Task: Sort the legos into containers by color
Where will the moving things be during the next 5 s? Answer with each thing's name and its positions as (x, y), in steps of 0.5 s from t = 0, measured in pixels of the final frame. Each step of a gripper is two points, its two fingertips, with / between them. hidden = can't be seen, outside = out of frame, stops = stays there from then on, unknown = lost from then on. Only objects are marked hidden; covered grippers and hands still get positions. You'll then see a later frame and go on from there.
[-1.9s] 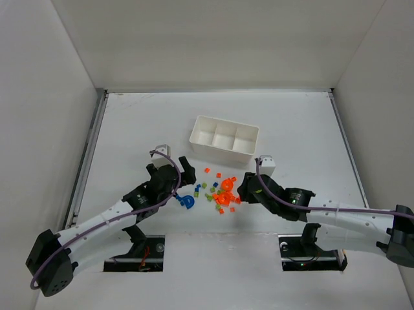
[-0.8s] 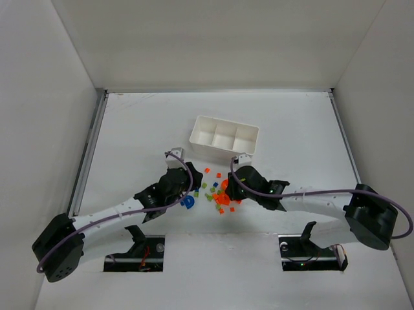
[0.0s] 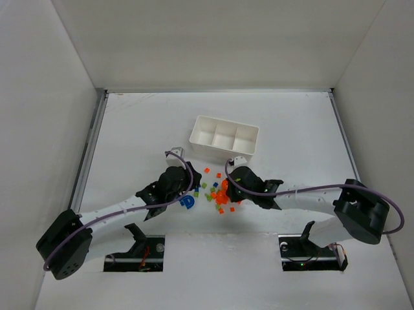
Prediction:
orange round lego piece: (223, 198) (212, 152) (205, 132) (207, 138) (207, 138) (207, 138) (207, 138) hidden hidden (207, 138) (207, 138)
blue arch lego piece: (188, 201) (188, 201) (188, 201) (188, 201) hidden hidden (199, 171) (223, 134) (223, 144) stops
robot's left gripper: (194, 174)/(200, 174) (183, 173)/(188, 173) (174, 191)/(182, 190) (181, 200)/(187, 200) (184, 201)/(190, 200) (185, 199)/(189, 198) (187, 195)/(191, 194) (205, 150)/(209, 150) (226, 134)/(231, 133) (216, 143)/(223, 142) (193, 166)/(199, 165)
robot's right gripper: (227, 193)/(227, 193) (218, 148)/(218, 148) (208, 127)/(210, 127) (208, 130)/(217, 129) (214, 151)/(222, 149) (218, 152)/(227, 151) (227, 160)/(236, 158) (240, 167)/(246, 166) (242, 180)/(249, 180) (239, 193)/(248, 193) (232, 183)/(238, 183)

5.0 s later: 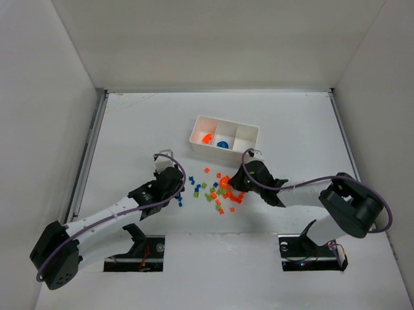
orange round lego piece: (225, 183) (220, 158) (211, 134) (206, 139) stops
small blue lego brick: (177, 196) hidden hidden hidden hidden hidden hidden hidden (228, 139) stops
robot's left gripper: (175, 180)/(181, 179) (171, 188)/(177, 187) (171, 193)/(178, 191) (173, 194)/(180, 193) (176, 193)/(181, 192) (177, 193)/(181, 192) (195, 159)/(199, 159) (226, 133)/(233, 133) (207, 139)/(214, 138) (169, 170)/(177, 168) (165, 185)/(172, 183)
robot's right gripper: (229, 181)/(229, 181) (224, 156)/(224, 156) (212, 129)/(214, 129) (216, 133)/(222, 134) (224, 148)/(230, 149) (236, 158)/(243, 159) (245, 164)/(252, 165) (242, 171)/(249, 172) (213, 191)/(218, 189) (192, 197)/(200, 194) (194, 192)/(197, 191)

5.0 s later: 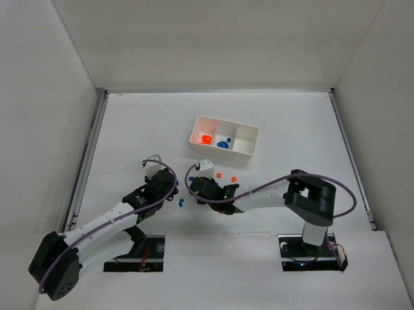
small blue lego brick: (176, 183) hidden hidden hidden hidden hidden (232, 147) stops
robot's left gripper: (166, 185)/(174, 183) (171, 185)/(179, 183) (172, 185)/(179, 183) (173, 181)/(179, 180) (179, 170)/(183, 169) (221, 132)/(225, 131) (217, 134)/(224, 133) (184, 162)/(191, 161) (173, 182)/(180, 181) (177, 186)/(183, 184) (182, 191)/(189, 190)
robot's right gripper: (198, 191)/(200, 191) (240, 135)/(241, 135) (242, 139)/(250, 140) (227, 155)/(233, 154) (230, 172)/(234, 171) (244, 177)/(246, 177) (232, 181)/(236, 181) (204, 185)/(209, 183) (201, 189)/(206, 185) (204, 186)/(206, 185) (213, 172)/(215, 171)

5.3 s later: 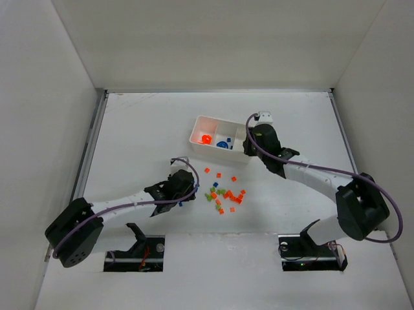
small blue lego brick: (195, 189) (195, 189) hidden hidden hidden hidden hidden hidden (232, 138) stops
robot's left gripper: (187, 190)/(194, 190) (188, 189)/(195, 190) (192, 188)/(199, 189) (193, 189)/(201, 190) (195, 187)/(201, 188) (196, 185)/(200, 185) (216, 144)/(220, 144) (219, 135)/(228, 135) (200, 152)/(208, 152) (186, 177)/(195, 177) (191, 187)/(200, 187)
robot's right gripper: (244, 144)/(247, 144) (244, 142)/(251, 142) (240, 163)/(247, 163) (240, 163)/(247, 163) (241, 164)/(248, 164) (235, 174)/(241, 173) (230, 187)/(234, 186) (233, 191)/(238, 190) (220, 192)/(225, 190) stops

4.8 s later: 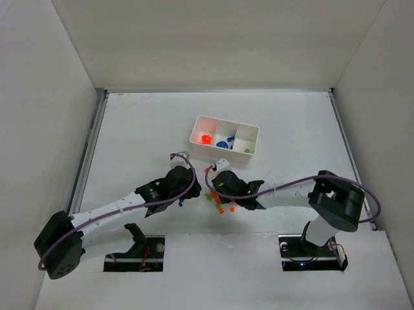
small orange lego brick: (214, 195) (214, 195) (214, 195) (214, 195) hidden hidden hidden hidden hidden hidden (223, 189)
robot's left gripper: (192, 187)/(200, 187) (192, 193)/(200, 192) (200, 196)/(206, 196) (202, 201)/(209, 202) (207, 199)/(213, 200) (210, 196)/(213, 197) (207, 196)/(213, 198) (216, 193)/(223, 195) (216, 192)/(223, 194) (217, 193)/(221, 195) (217, 178)/(221, 179)
robot's right gripper: (219, 193)/(223, 191) (222, 189)/(225, 188) (245, 149)/(248, 149) (243, 137)/(249, 138) (244, 145)/(251, 145) (250, 145)/(257, 145) (250, 150)/(257, 151) (246, 152)/(253, 152) (245, 152)/(252, 152) (246, 152)/(253, 153) (256, 148)/(262, 149)

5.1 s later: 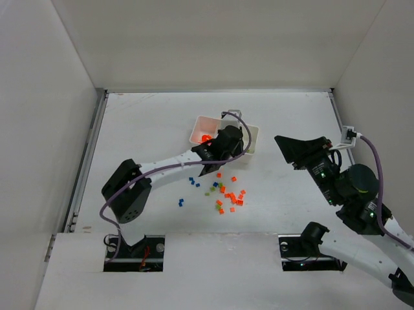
robot's left gripper: (239, 142)/(243, 143) (244, 132)/(249, 132) (241, 133)/(249, 134) (194, 153)/(202, 152) (162, 164)/(169, 160) (151, 177)/(158, 173) (152, 177)/(159, 173) (172, 175)/(179, 173) (202, 183)/(210, 184) (211, 198)/(217, 200) (215, 203)/(222, 205)
robot's right gripper: (276, 135)/(280, 136) (280, 132)/(286, 133) (275, 131)/(281, 132) (232, 176)/(233, 175) (185, 205)/(190, 202) (176, 206)/(181, 202) (181, 202)/(181, 202) (205, 158)/(206, 158) (220, 137)/(222, 137) (222, 139)/(229, 138) (225, 145)/(232, 144)

